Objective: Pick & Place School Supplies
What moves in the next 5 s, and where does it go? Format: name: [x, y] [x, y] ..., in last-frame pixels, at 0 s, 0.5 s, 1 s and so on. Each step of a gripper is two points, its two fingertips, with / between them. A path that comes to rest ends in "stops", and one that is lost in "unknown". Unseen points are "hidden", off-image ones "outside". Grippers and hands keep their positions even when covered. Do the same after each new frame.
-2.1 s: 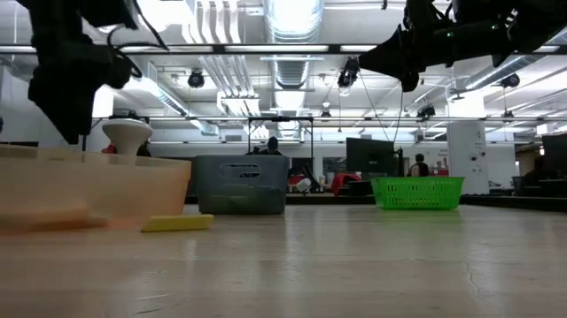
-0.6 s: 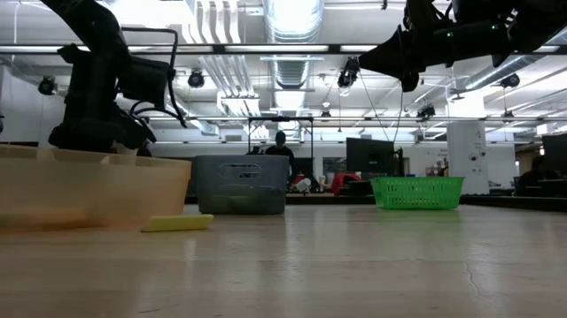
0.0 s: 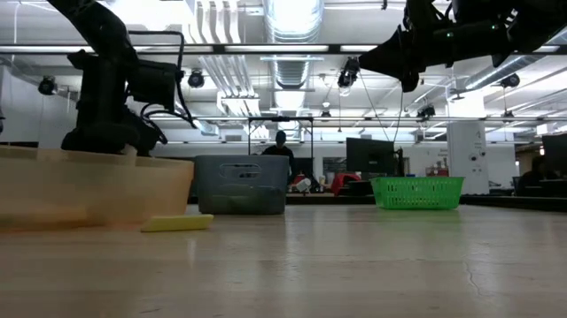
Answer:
translucent orange bin: [75, 189] [100, 183] [125, 188] [174, 189] [203, 189] stops
gray plastic bin: [241, 185] [253, 185] [274, 185] [301, 185] [317, 185] stops
robot's left gripper: [92, 199]/[92, 199] [142, 182]/[142, 182] [161, 196]/[161, 196] [209, 195]/[209, 195] [227, 196]/[228, 196] [211, 183]/[211, 183] [213, 143]/[217, 141] [218, 69]/[227, 65] [211, 57]/[224, 49] [196, 64]/[207, 53] [211, 81]/[222, 75]

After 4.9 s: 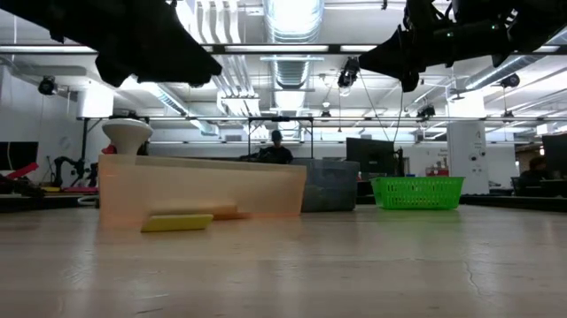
yellow eraser: [177, 223] [177, 223] [177, 223] [177, 223] [177, 223] [176, 222] [175, 221] [188, 201] [211, 152] [223, 105] [235, 59]
robot's left gripper: [209, 76]/[219, 68] [203, 102]/[216, 97] [198, 148]/[210, 143] [170, 201]/[180, 198] [163, 220]/[175, 220] [159, 228]/[169, 229] [158, 231]/[164, 232] [173, 207]/[180, 205] [212, 139]/[221, 136] [224, 97]/[234, 92] [224, 78]/[230, 65]

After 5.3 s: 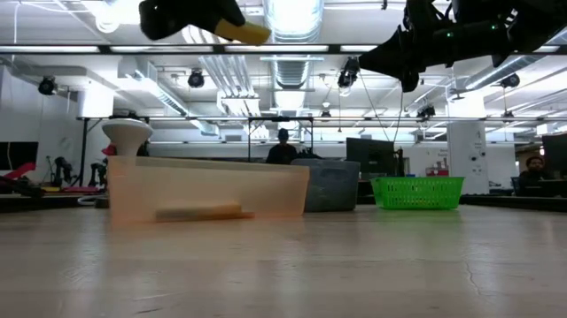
yellow eraser: [242, 31] [265, 3] [267, 14] [268, 19] [267, 22] [267, 19] [266, 21] [266, 22] [268, 19] [269, 21] [273, 19]
robot's left gripper: [234, 36]/[239, 25] [258, 1]/outside [258, 19]/[263, 10] [259, 22]/[263, 15] [258, 26]/[262, 18] [257, 23]/[261, 14] [258, 25]/[262, 17] [257, 26]/[261, 17] [258, 23]/[261, 14] [260, 25]/[264, 18] [267, 18]/[272, 10]
robot's right gripper: [358, 60]/[358, 65] [358, 60]/[358, 65] [358, 59]/[358, 63] [358, 49]/[358, 58] [359, 40]/[361, 55] [310, 2]/[310, 18] [286, 2]/[287, 16] [285, 3]/[286, 15] [284, 15]/[285, 29] stops

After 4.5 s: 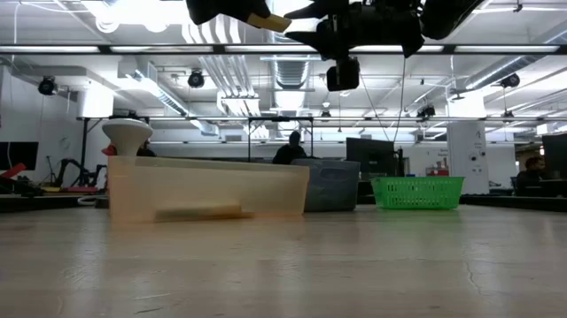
yellow eraser: [269, 21] [273, 19] [276, 16] [276, 16] [276, 17] [276, 18] [276, 18] [277, 24] [287, 56] [319, 93] [375, 124]
robot's left gripper: [260, 25]/[264, 18] [267, 18]/[272, 10] [267, 18]/[272, 10] [268, 17]/[272, 9] [268, 18]/[274, 7] [265, 22]/[274, 8] [262, 25]/[275, 8] [260, 27]/[272, 10] [253, 33]/[265, 18] [250, 36]/[262, 21] [249, 36]/[261, 21]
robot's right gripper: [284, 16]/[286, 32] [285, 16]/[286, 29] [285, 18]/[285, 26] [286, 17]/[286, 24] [286, 20]/[286, 26] [286, 18]/[286, 25] [286, 18]/[286, 25] [286, 19]/[286, 26] [293, 55]/[294, 60] [320, 89]/[322, 94] [380, 117]/[383, 120]

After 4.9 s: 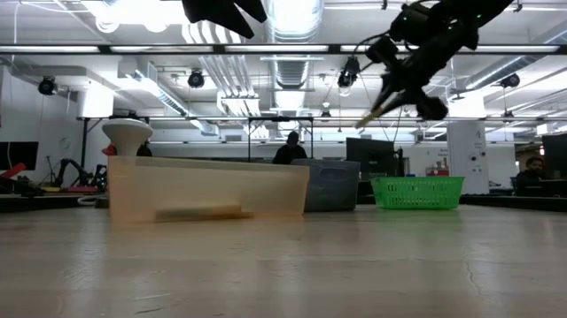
yellow eraser: [369, 117] [395, 148] [417, 178] hidden hidden hidden hidden hidden hidden hidden hidden
robot's left gripper: [249, 36]/[261, 21] [249, 36]/[261, 21] [249, 36]/[261, 21] [249, 36]/[262, 21] [249, 37]/[262, 22] [249, 37]/[262, 22] [249, 37]/[262, 22] [249, 37]/[262, 22] [250, 36]/[261, 22] [257, 26]/[268, 17] outside
robot's right gripper: [370, 111]/[373, 115] [395, 136]/[399, 139] [414, 172]/[418, 173] [419, 191]/[424, 191] [416, 184]/[426, 185] [413, 183]/[428, 185] [411, 183]/[429, 185] [409, 172]/[427, 175] [396, 121]/[410, 132] [391, 12]/[394, 33] outside

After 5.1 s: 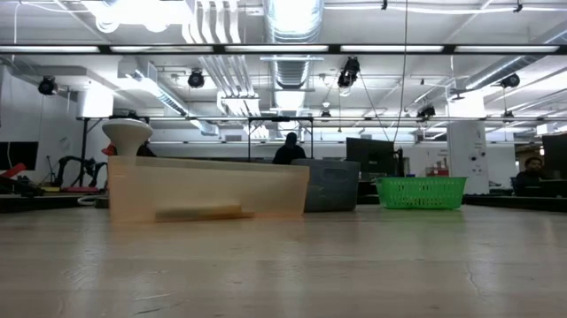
robot's left gripper: outside outside [235, 2]/outside [189, 48]/[184, 26] [168, 93]/[161, 73] [158, 121]/[153, 102] [156, 128]/[151, 112] [154, 136]/[148, 122] stops
robot's right gripper: outside outside outside outside outside outside outside outside/[464, 25] [489, 4]/[461, 34] stops

